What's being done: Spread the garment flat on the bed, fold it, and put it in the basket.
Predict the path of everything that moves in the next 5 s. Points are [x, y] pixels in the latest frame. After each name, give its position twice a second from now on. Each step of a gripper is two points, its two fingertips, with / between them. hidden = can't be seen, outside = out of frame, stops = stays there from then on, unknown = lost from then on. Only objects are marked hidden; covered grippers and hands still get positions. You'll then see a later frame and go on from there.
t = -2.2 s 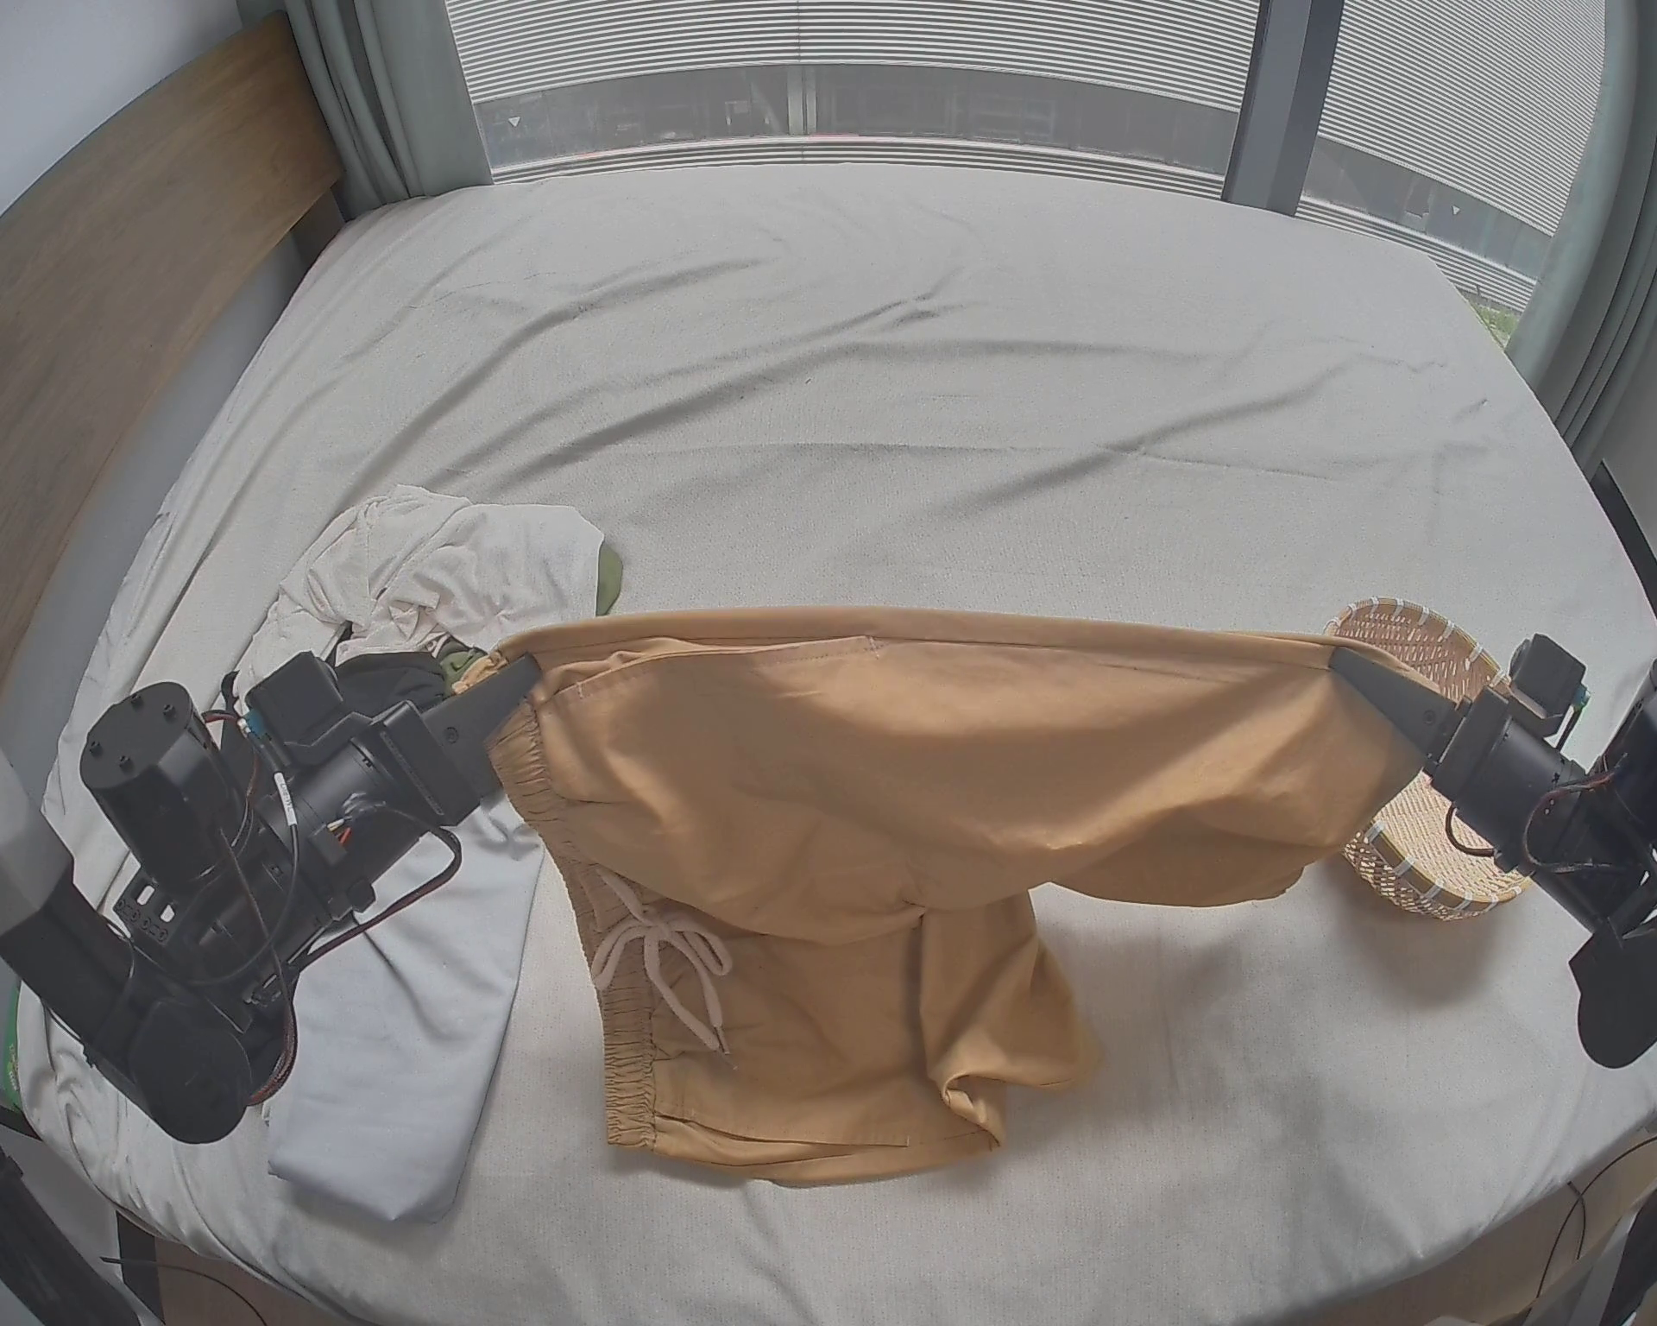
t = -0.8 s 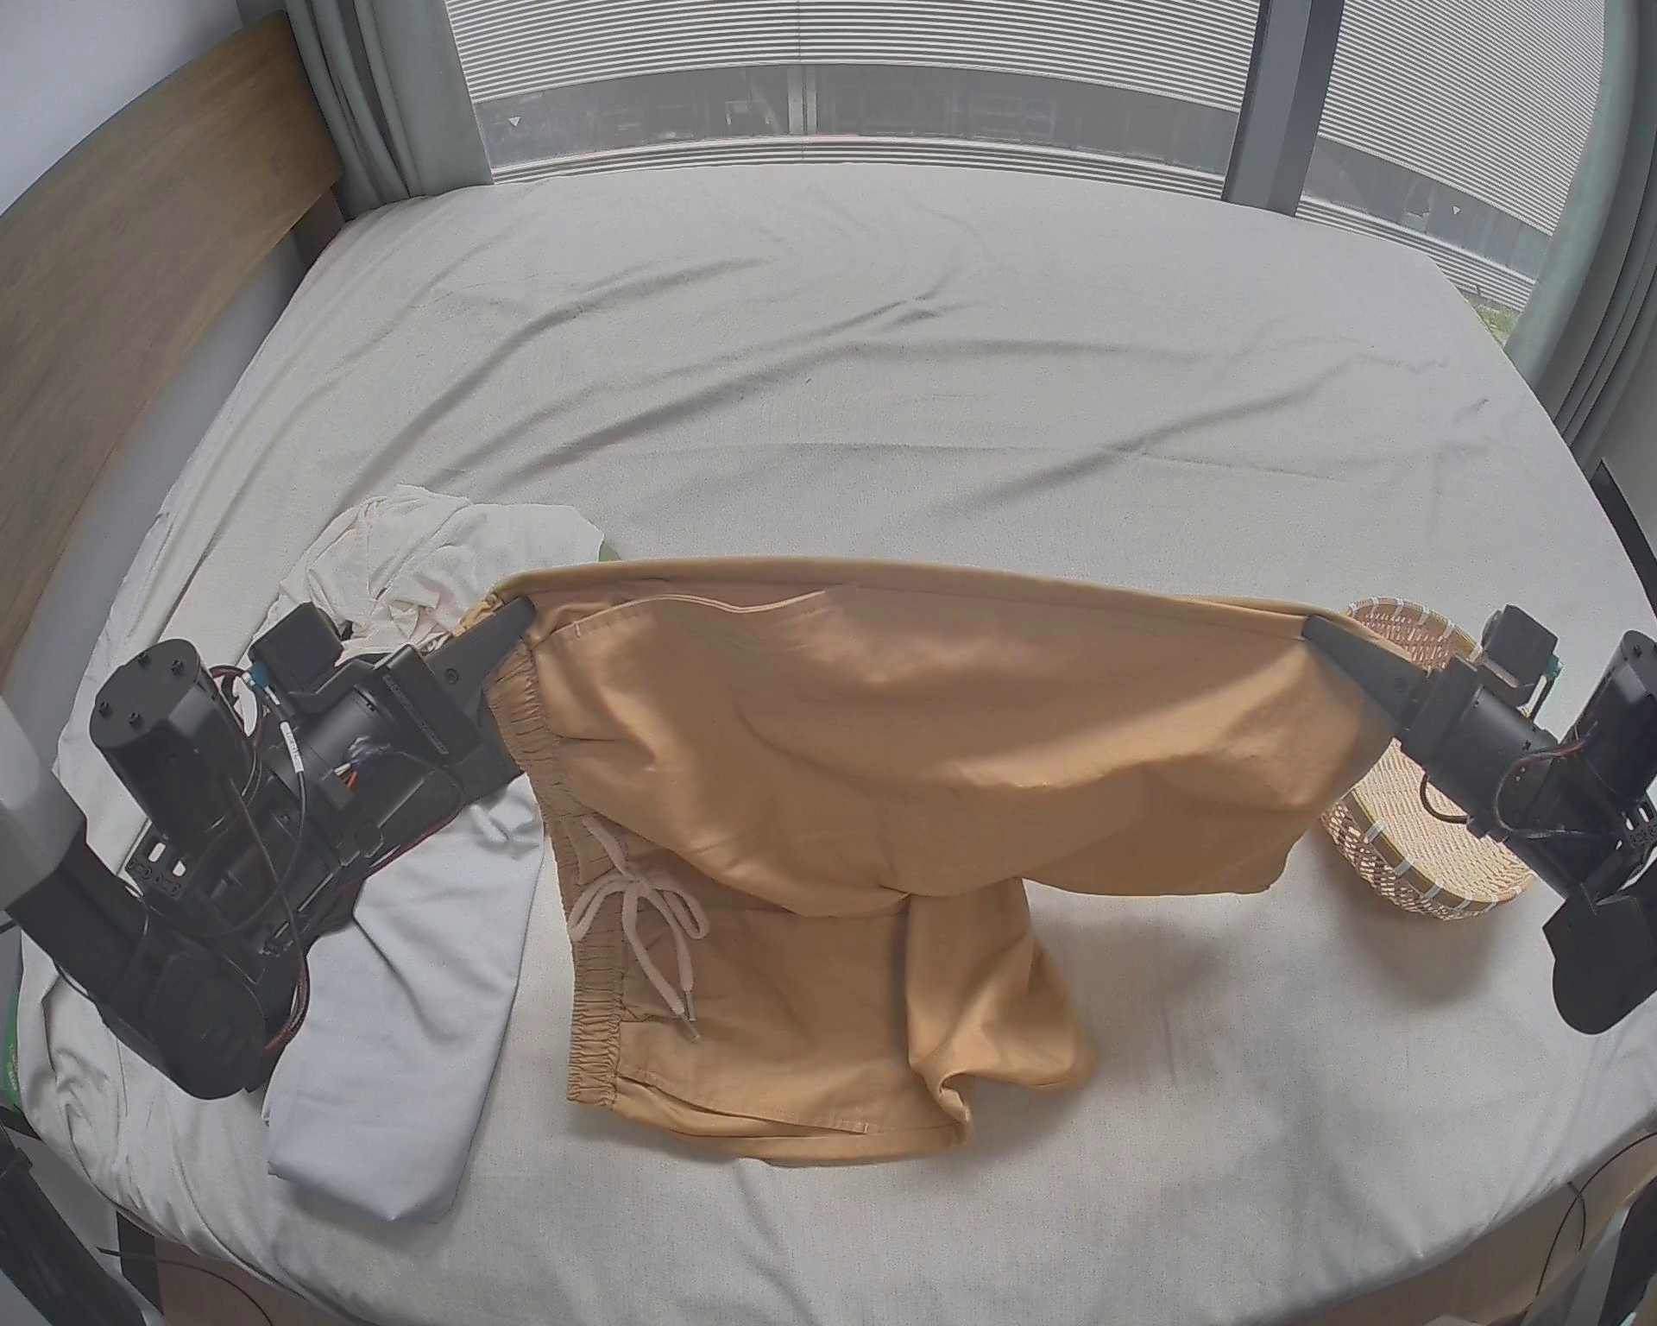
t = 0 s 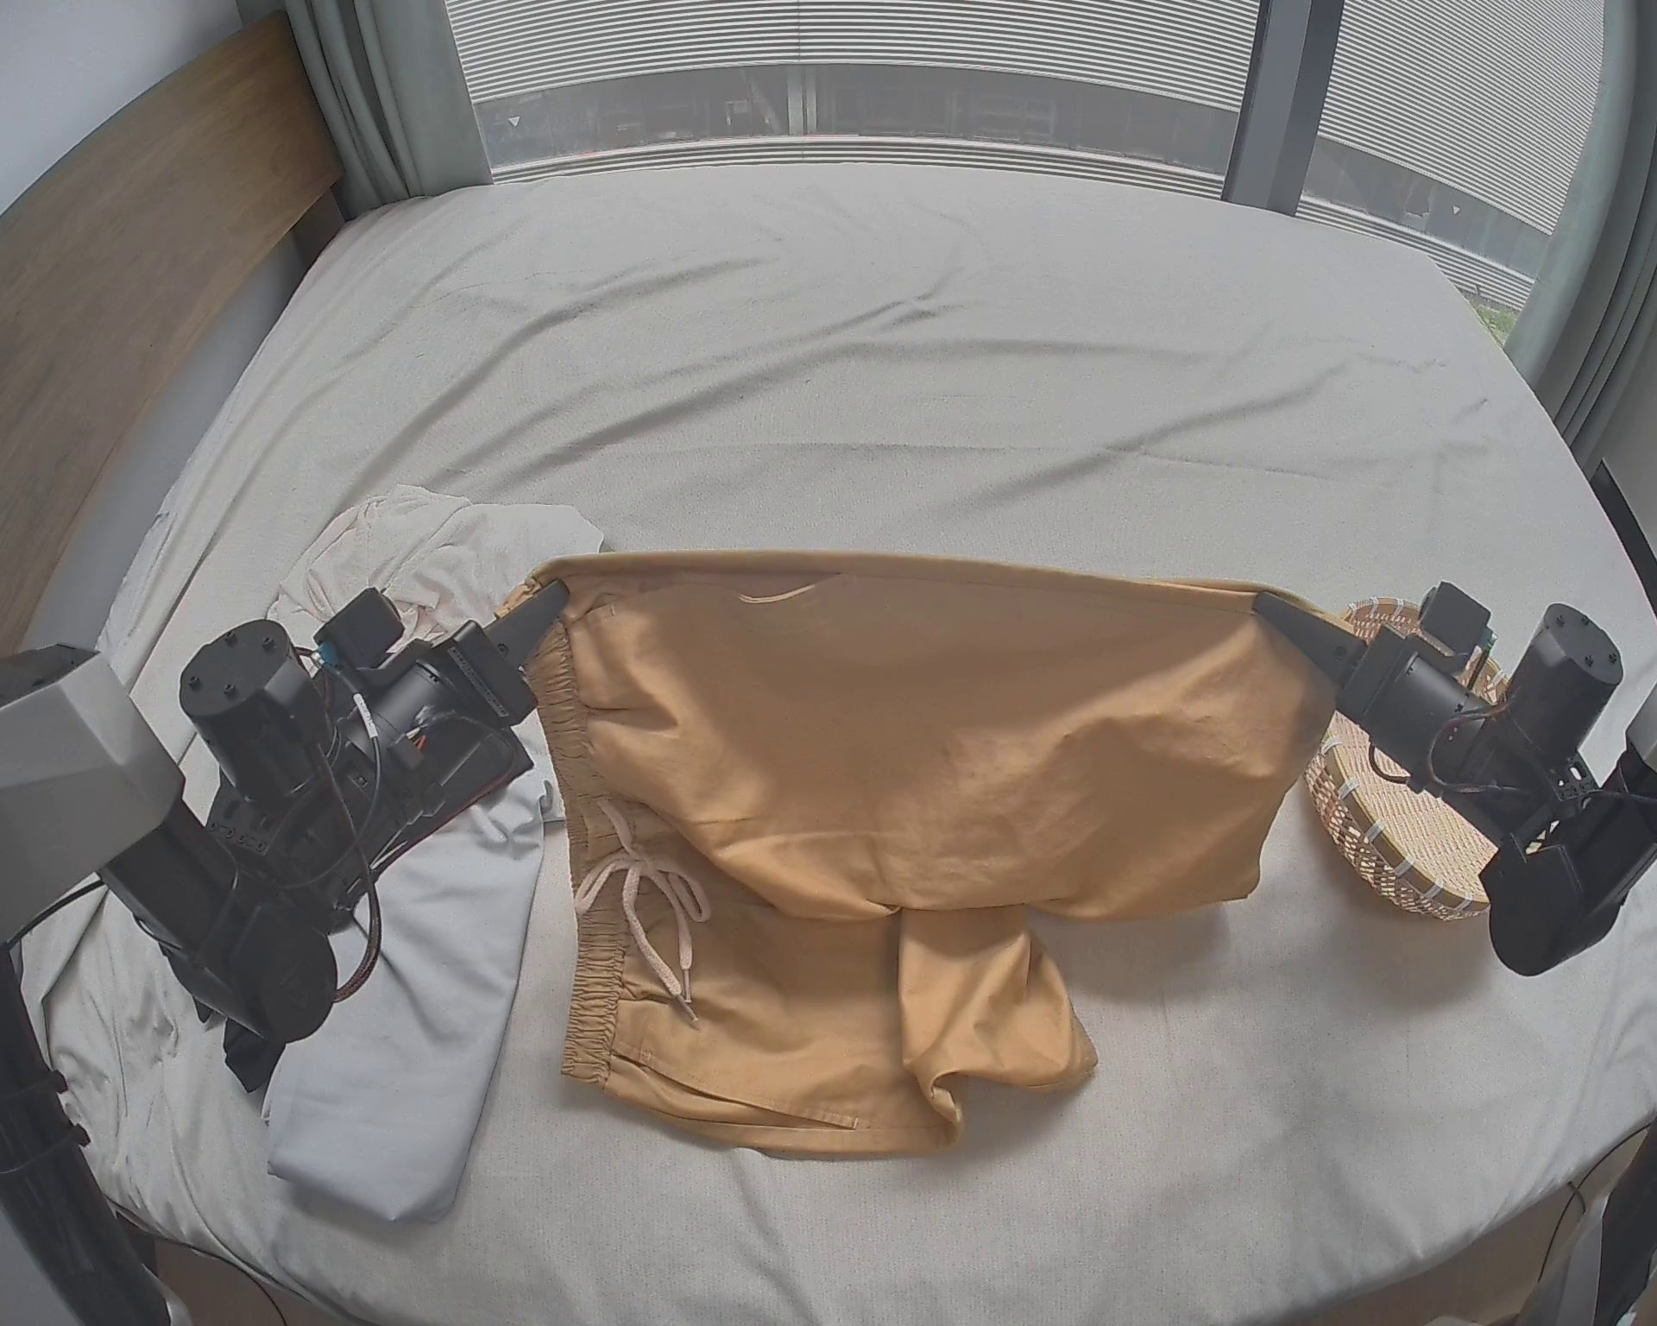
tan drawstring shorts: [878, 816] [880, 818] [882, 822] [883, 825] [883, 846] [883, 865] stops
robot's left gripper: [554, 591]/[558, 589] [568, 581]/[572, 579] [581, 586]/[585, 584] [585, 585]/[590, 583] [552, 607]/[629, 569] [528, 653]/[607, 612] [515, 752]/[589, 732] [520, 782]/[599, 770] [529, 793]/[608, 783] [534, 806]/[615, 797] [531, 802]/[616, 800]
robot's right gripper: [1265, 592]/[1266, 593] [1244, 587]/[1245, 589] [1233, 590]/[1235, 591] [1232, 590]/[1234, 591] [1222, 568]/[1251, 590] [1221, 614]/[1262, 639] [1171, 862]/[1220, 839] [1157, 987]/[1210, 953] [1119, 1054]/[1172, 1024] [1077, 1092]/[1131, 1058] [1053, 1090]/[1107, 1055]

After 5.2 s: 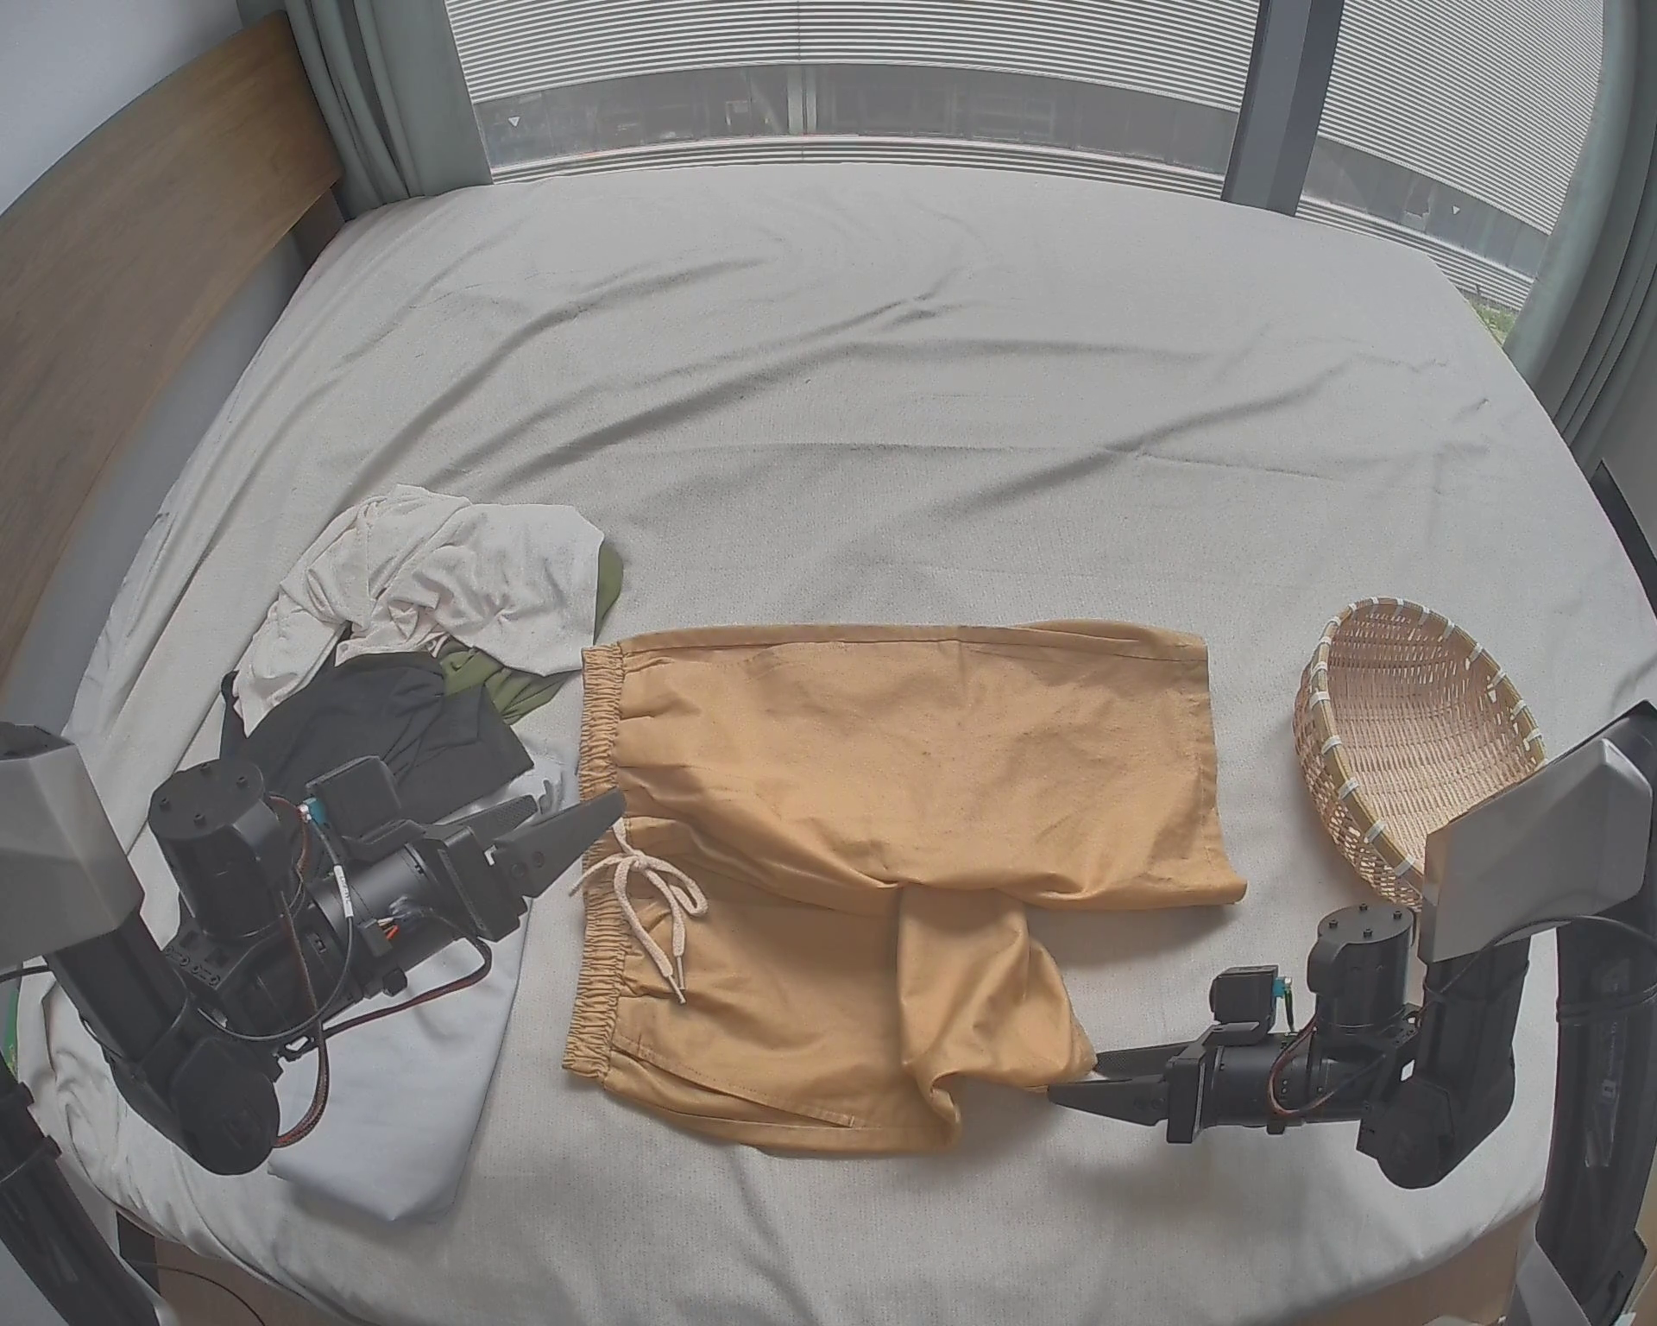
robot's right gripper: [1054, 1083]/[1092, 1058] [1091, 1057]/[1094, 1055] [1171, 994]/[1173, 992] [1216, 952]/[1217, 950] [1241, 914]/[1242, 912] [1251, 902]/[1253, 900] [1189, 1030]/[1191, 1027] [1163, 1069]/[1164, 1064] [1104, 1135]/[1106, 1128] [1093, 1209]/[1115, 1104] [1194, 1288]/[1203, 1176]

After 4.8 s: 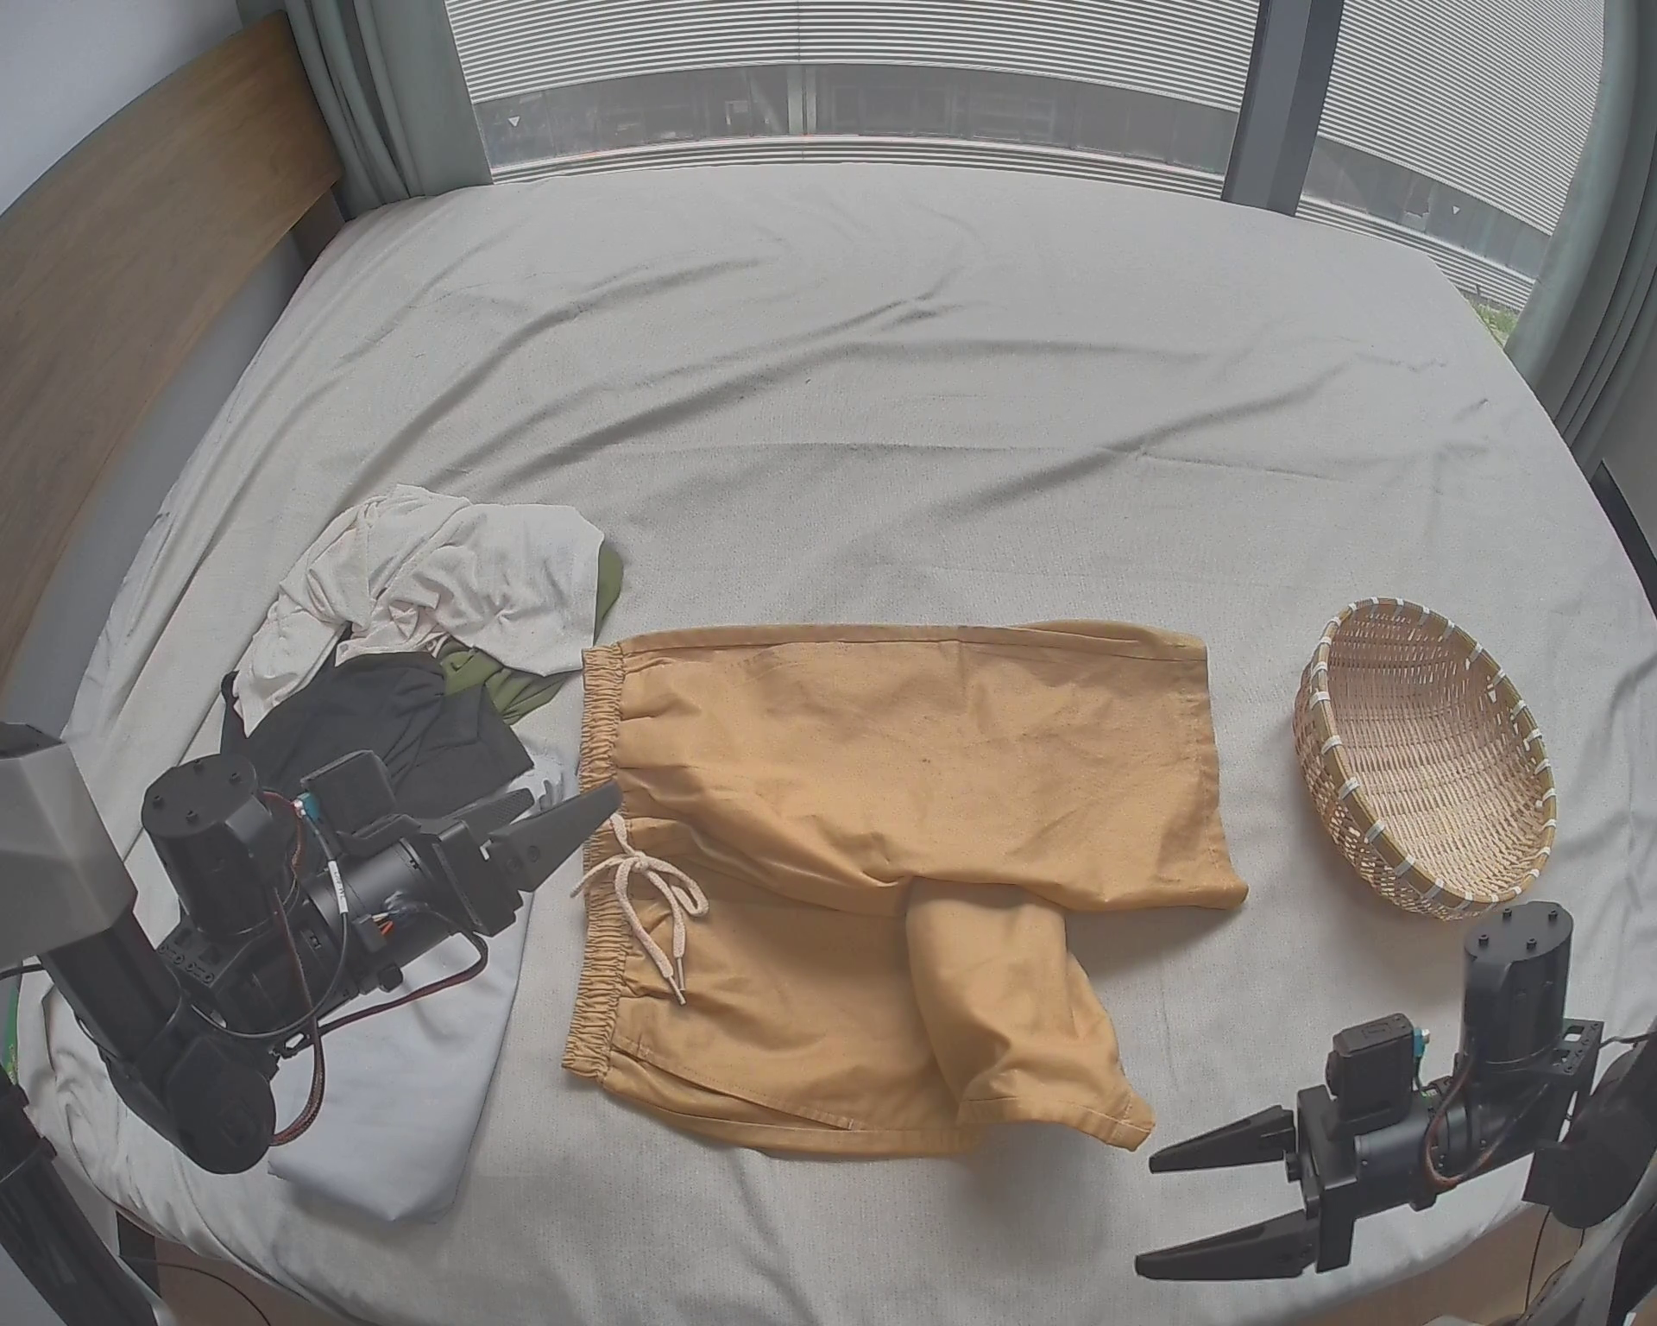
robot's right gripper: [1143, 1266]/[1160, 1164] [1243, 1132]/[1258, 1047] [1160, 1010]/[1202, 1000] [1114, 999]/[1163, 1023] [1043, 1011]/[1097, 1044] [1048, 960]/[1055, 964] [1091, 965]/[1094, 966] [1144, 934]/[1147, 936] [1100, 986]/[1152, 987] [1095, 1083]/[1168, 1066] [974, 1138]/[1049, 1083]

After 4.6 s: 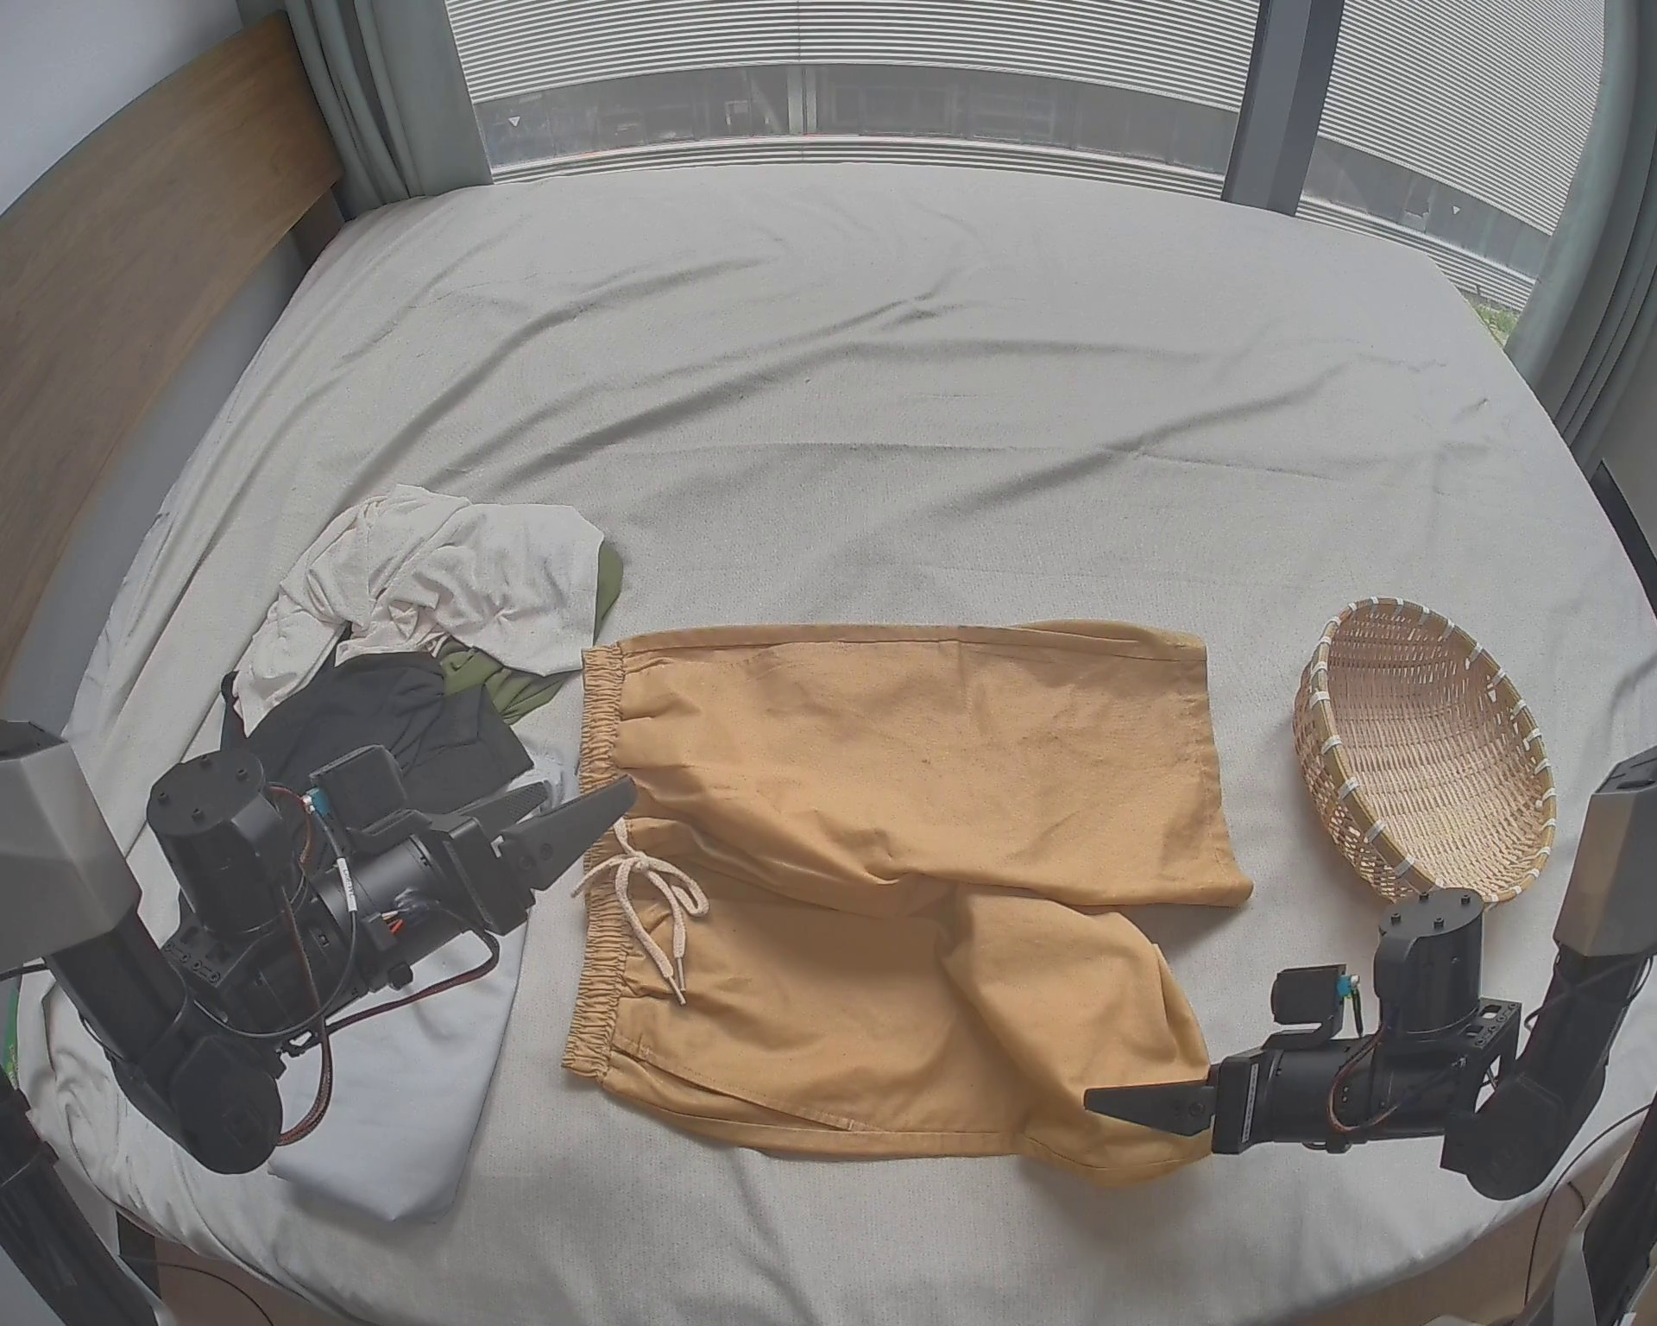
robot's right gripper: [1084, 1095]/[1157, 1073] [958, 1130]/[1034, 1077] [1008, 1112]/[1089, 1090] [1092, 1047]/[1165, 1062] [1124, 971]/[1189, 1001] [1127, 971]/[1177, 995] [1162, 978]/[1166, 980] [1226, 905]/[1229, 908] [1226, 849]/[1229, 851] [1228, 834]/[1232, 837] [1206, 814]/[1262, 856]

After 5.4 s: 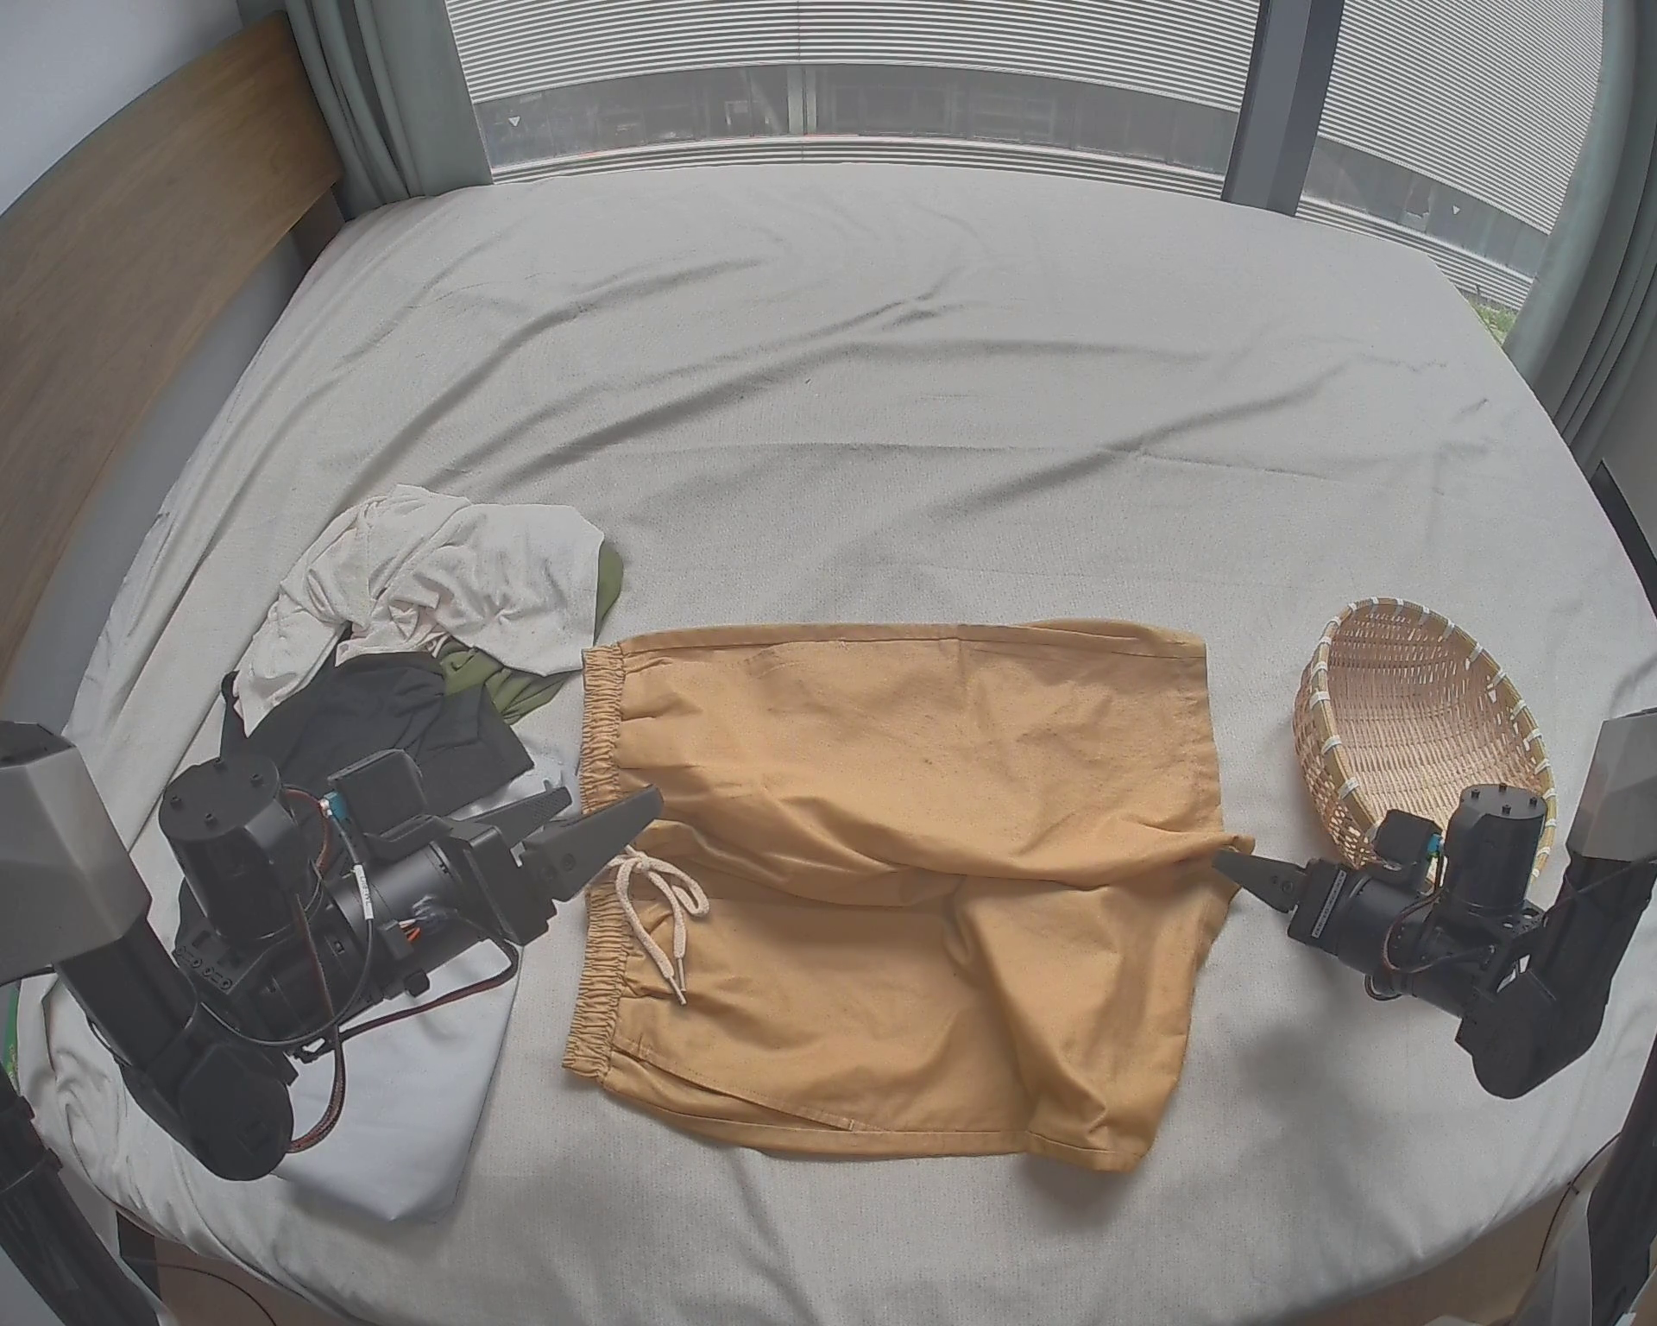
robot's left gripper: [565, 793]/[652, 797] [562, 788]/[649, 792] [559, 783]/[646, 786] [557, 778]/[644, 781] [558, 776]/[645, 779] [558, 777]/[645, 780] [558, 776]/[645, 779] [558, 775]/[645, 778] [557, 776]/[644, 779] [533, 810]/[617, 808] [496, 911]/[574, 901]
robot's right gripper: [1222, 855]/[1286, 882] [1180, 972]/[1250, 987] [1104, 1040]/[1176, 1055] [1071, 1035]/[1141, 1055] [1154, 987]/[1210, 1022] [1168, 1014]/[1232, 1039] [1096, 1120]/[1176, 1125] [1066, 1152]/[1148, 1153] [1114, 1142]/[1117, 1143] [1192, 1083]/[1195, 1084] [1212, 1080]/[1216, 1080]

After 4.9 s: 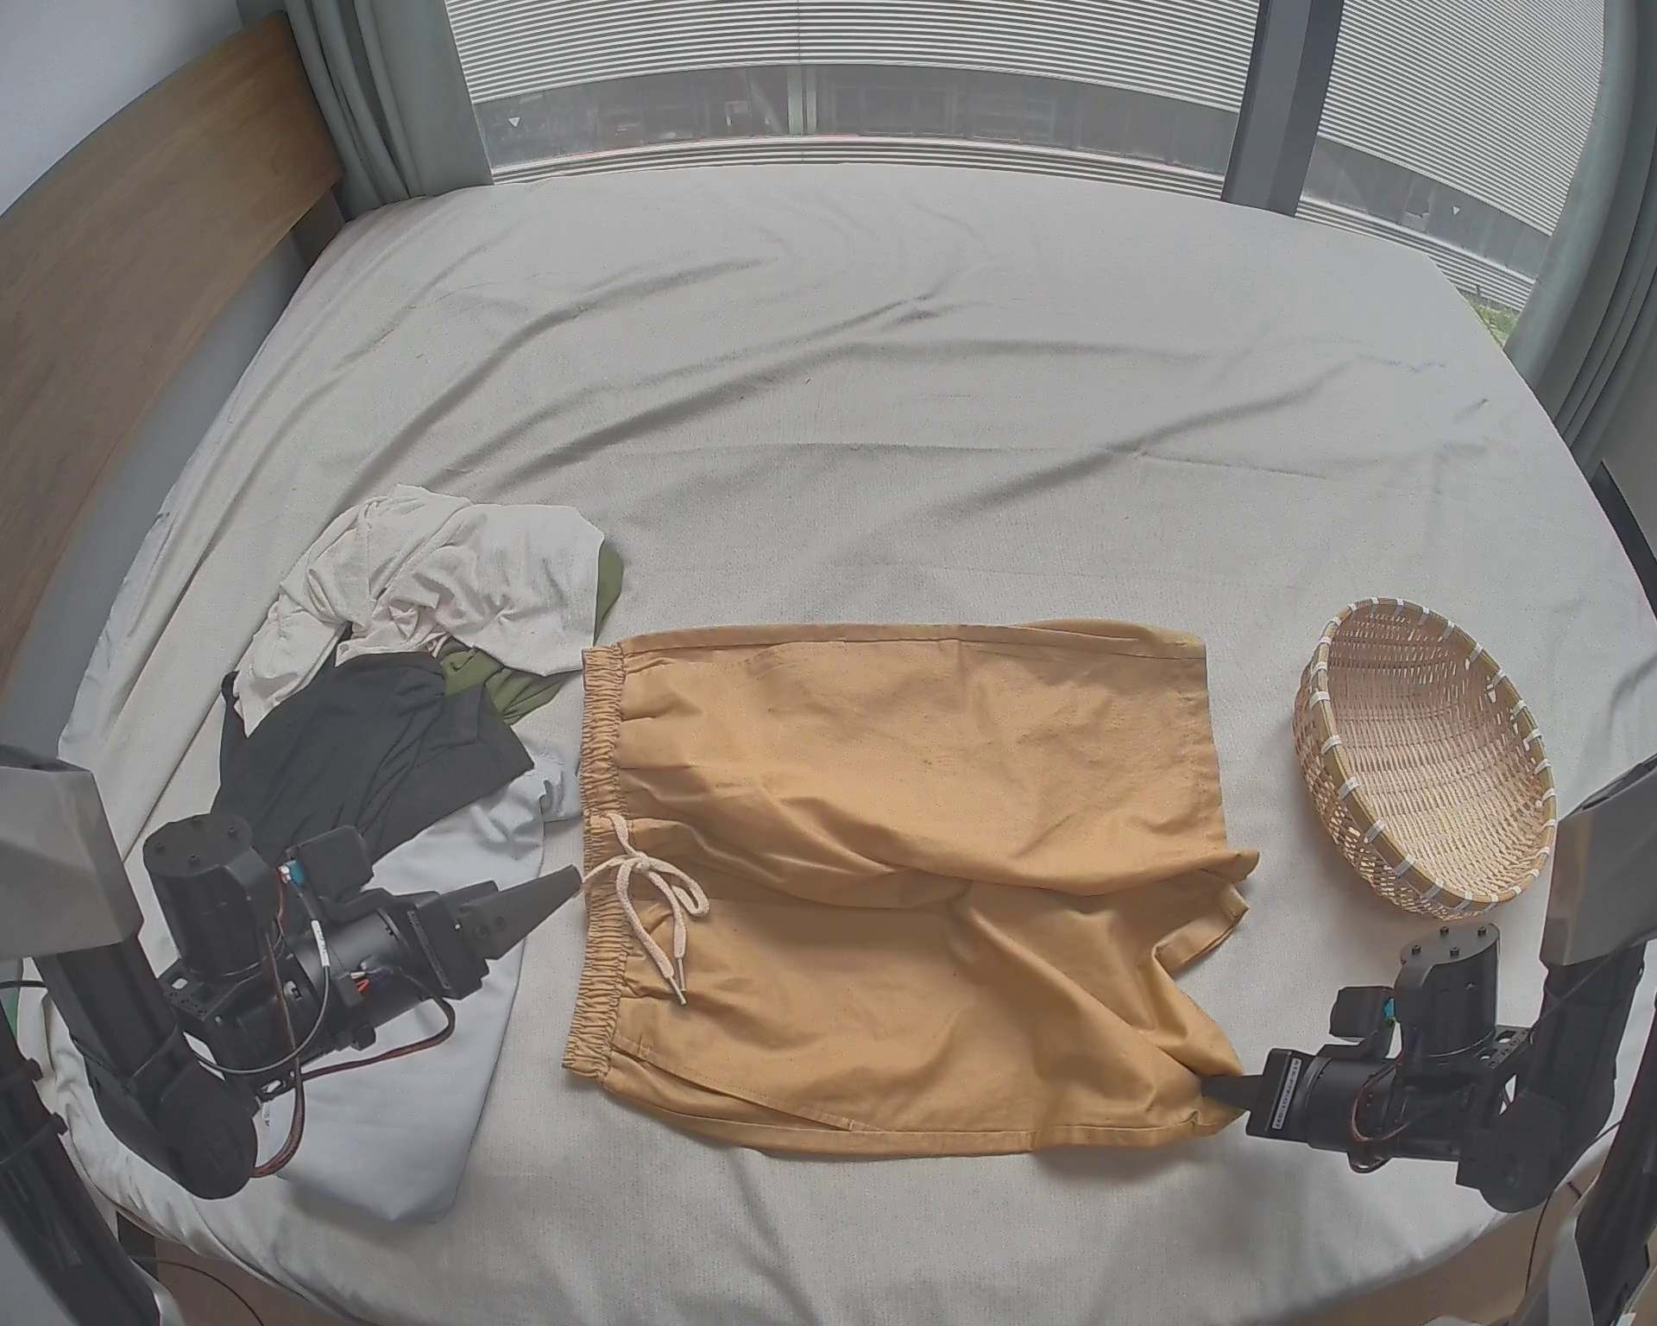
tan drawstring shorts: [909, 883] [907, 886] [906, 888] [906, 888] [906, 888] [906, 888] [905, 888] [904, 890] [908, 896] [916, 908] [922, 919]
robot's left gripper: [493, 894]/[571, 885] [511, 962]/[592, 954] [516, 966]/[597, 959] [541, 1024]/[623, 1015] [553, 1059]/[635, 1047] [595, 1052]/[618, 1048] [588, 1044]/[595, 1043] [587, 1036]/[593, 1035] [585, 1035]/[592, 1034] [577, 1081]/[585, 1081] [570, 1088]/[585, 1089]
robot's right gripper: [1210, 1081]/[1213, 1082] [1227, 1080]/[1232, 1081] [1203, 1094]/[1283, 1113] [1189, 1096]/[1266, 1115] [1188, 1096]/[1266, 1115] [1188, 1096]/[1266, 1115] [1168, 1119]/[1248, 1133] [1196, 1119]/[1200, 1120] [1224, 1122]/[1228, 1123] [1286, 1122]/[1290, 1122] [1281, 1136]/[1287, 1136]

